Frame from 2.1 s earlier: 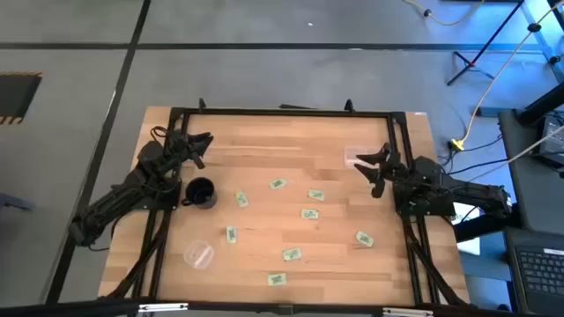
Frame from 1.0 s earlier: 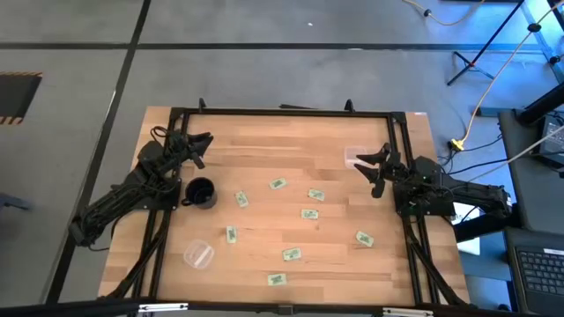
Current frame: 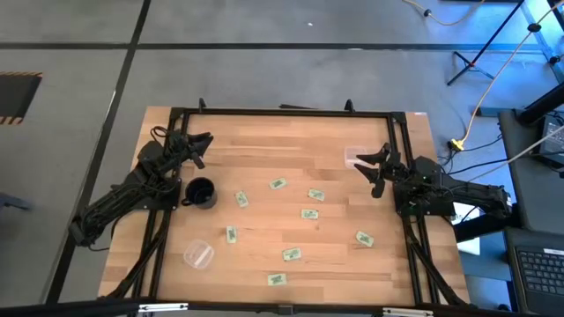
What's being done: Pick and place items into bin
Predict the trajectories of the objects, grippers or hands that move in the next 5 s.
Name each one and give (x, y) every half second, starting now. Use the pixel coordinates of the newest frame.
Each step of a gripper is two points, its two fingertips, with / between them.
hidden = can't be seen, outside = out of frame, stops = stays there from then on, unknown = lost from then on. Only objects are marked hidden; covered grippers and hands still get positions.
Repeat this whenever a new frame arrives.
robot's left gripper: (211, 134)/(213, 137) (211, 134)/(213, 137) (211, 134)/(213, 137) (211, 134)/(213, 137) (211, 134)/(213, 137) (211, 134)/(213, 137) (207, 130)/(210, 133) (202, 126)/(206, 128) (199, 123)/(203, 125) stops
robot's right gripper: (354, 165)/(357, 156) (354, 165)/(357, 156) (354, 165)/(357, 156) (355, 164)/(357, 156) (355, 164)/(358, 155) (355, 168)/(358, 153) (355, 163)/(358, 148) (349, 199)/(355, 187) (358, 234)/(365, 225) (356, 242)/(362, 234) (356, 244)/(362, 236)

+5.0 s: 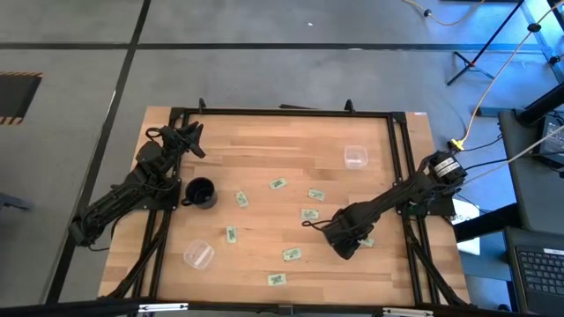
robot's right gripper: (356, 244)/(362, 236) (355, 243)/(361, 236) (356, 243)/(362, 235) (357, 241)/(360, 237) (357, 239)/(358, 239) (344, 211)/(344, 210) (351, 157)/(351, 157) (357, 154)/(357, 154) (352, 156)/(352, 156) (348, 154)/(349, 154) (349, 154)/(351, 151)

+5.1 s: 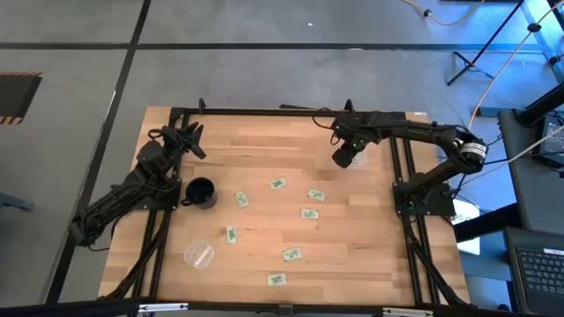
robot's right gripper: (347, 152)/(350, 149) (326, 170)/(328, 166) (325, 187)/(328, 183) (323, 194)/(326, 191) (323, 195)/(327, 190) (321, 197)/(329, 189) (322, 198)/(327, 194) (324, 197)/(326, 195) (325, 195)/(325, 195) (354, 164)/(354, 164) (364, 153)/(364, 153)

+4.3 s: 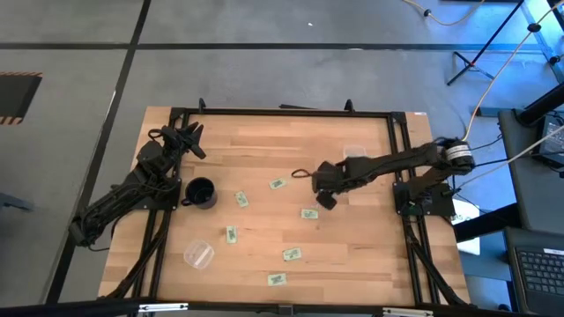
robot's right gripper: (333, 183)/(333, 183) (369, 154)/(369, 154) (364, 153)/(364, 153) (362, 158)/(362, 158) (361, 158)/(363, 157) (356, 156)/(362, 152) (325, 177)/(328, 171) (318, 203)/(319, 196) (316, 212)/(316, 205) (312, 219)/(312, 212) (313, 216)/(313, 214)

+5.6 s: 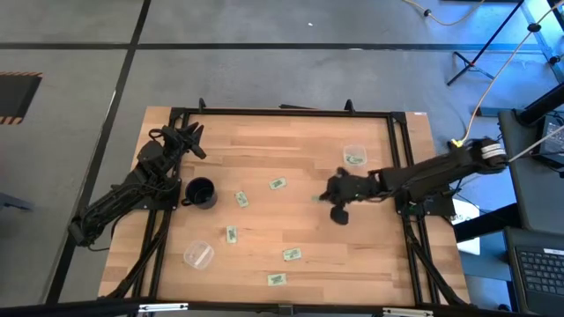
small green packet: (320, 198) (348, 162) (351, 157) (351, 158) (351, 160) hidden hidden (356, 160) stops
robot's right gripper: (320, 199)/(321, 198) (351, 164)/(352, 162) (358, 155)/(359, 154) (358, 155)/(359, 154) (359, 158)/(360, 158) (357, 160)/(361, 156) (342, 156)/(348, 150) (311, 200)/(310, 191) (303, 240)/(300, 230) (299, 252)/(295, 243) (297, 253)/(294, 246)

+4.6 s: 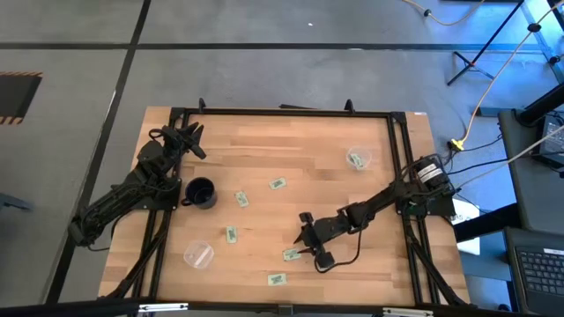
small green packet: (292, 254) (291, 254) (290, 254) (299, 243) (320, 208) (354, 157) (356, 157) (356, 158) hidden hidden (359, 158)
robot's right gripper: (298, 253)/(294, 244) (297, 252)/(294, 247) (297, 250)/(296, 248) (297, 248)/(297, 248) (314, 199)/(314, 199) (357, 150)/(357, 150) (363, 152)/(363, 152) (363, 153)/(363, 153) (359, 153)/(363, 149) (330, 163)/(333, 155) (323, 176)/(326, 168)

